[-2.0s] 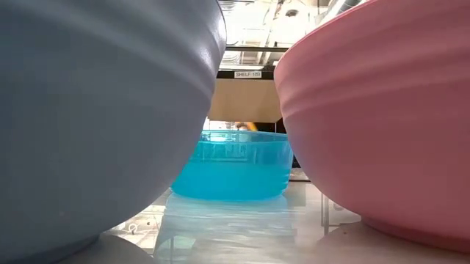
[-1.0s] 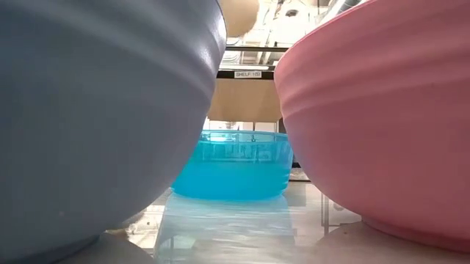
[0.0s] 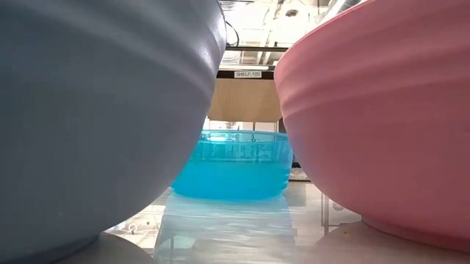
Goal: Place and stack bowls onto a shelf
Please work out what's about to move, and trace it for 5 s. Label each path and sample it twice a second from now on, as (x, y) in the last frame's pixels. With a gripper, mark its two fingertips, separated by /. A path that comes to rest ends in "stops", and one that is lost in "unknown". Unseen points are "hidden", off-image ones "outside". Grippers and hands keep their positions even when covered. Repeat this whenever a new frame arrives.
left gripper: (204, 72)/(211, 70) (209, 77)/(216, 76) (214, 81)/(224, 79) (215, 72)/(232, 71) outside outside outside outside outside outside outside

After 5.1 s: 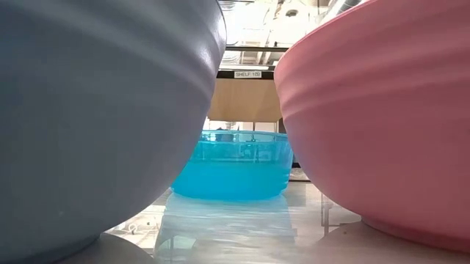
gray-blue ribbed bowl: (92, 117) (92, 117) (92, 117) (92, 117) (92, 117) (92, 117) (92, 117) (91, 117) (91, 117) (65, 102) (46, 85)
orange translucent bowl: hidden hidden (231, 60) (238, 68) (241, 69) stops
left gripper: outside outside (207, 58)/(214, 54) (213, 68)/(221, 64) (214, 69)/(230, 65) outside outside outside outside (141, 57)/(132, 53) (137, 51)/(128, 48)

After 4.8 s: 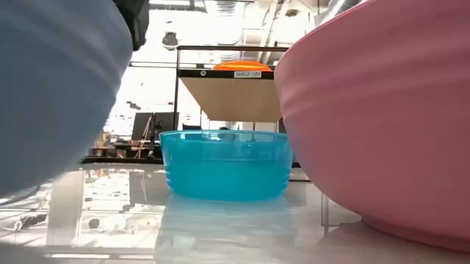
gray-blue ribbed bowl: (46, 85) hidden (195, 3) (207, 26) (219, 49) (236, 64) (254, 69) (251, 72) (250, 74) (250, 74) hidden
left gripper: (137, 51)/(128, 48) outside outside outside outside (212, 68)/(217, 65) (227, 73)/(232, 70) (221, 76)/(227, 74) (217, 78)/(225, 76) (215, 76)/(228, 74) (219, 68)/(231, 66)

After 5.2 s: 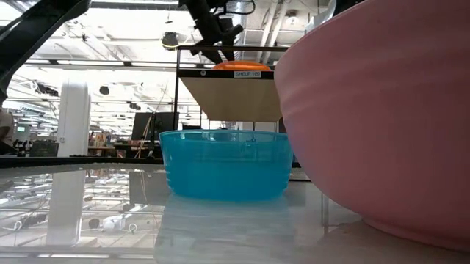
left gripper: (221, 65)/(233, 62) (234, 56)/(239, 55) (227, 70)/(234, 69) (230, 71)/(237, 69) (243, 62)/(249, 60) (237, 76)/(244, 74) (234, 79)/(241, 78) outside outside outside outside

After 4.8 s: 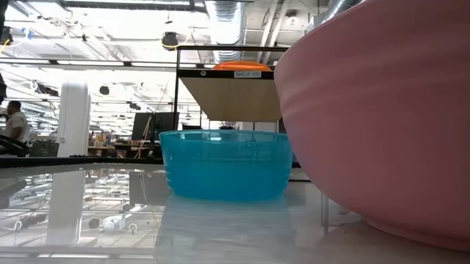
dark green bowl: hidden hidden hidden hidden (314, 10) (298, 6) (284, 3) (279, 3) (276, 2) (270, 5) (258, 12)

